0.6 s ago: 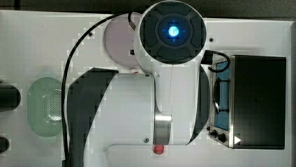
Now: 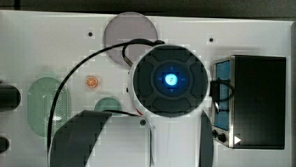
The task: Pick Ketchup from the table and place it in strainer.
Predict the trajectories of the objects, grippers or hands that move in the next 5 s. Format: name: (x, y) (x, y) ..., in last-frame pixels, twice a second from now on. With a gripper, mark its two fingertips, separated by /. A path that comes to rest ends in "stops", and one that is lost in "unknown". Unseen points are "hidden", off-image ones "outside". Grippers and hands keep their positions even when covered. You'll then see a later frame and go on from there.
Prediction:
red ketchup bottle: (140, 95) (140, 95) (140, 95) (140, 95) (143, 93) (146, 91) (146, 86) (135, 76) (96, 81) (57, 93) (53, 99)
gripper: (167, 103)/(142, 81) (162, 99)/(137, 94) (159, 97)/(137, 99) (154, 95)/(134, 98) (152, 105)/(134, 107) (151, 103)/(138, 105) (154, 101)/(139, 102) (142, 87)/(122, 90) (97, 99)/(79, 101) (55, 109)/(37, 111) (53, 114)/(32, 113)

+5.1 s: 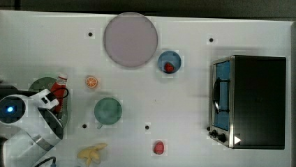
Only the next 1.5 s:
gripper: (56, 115)/(33, 114) (58, 106)/(35, 102) (84, 77)/(57, 65) (158, 87)/(136, 63)

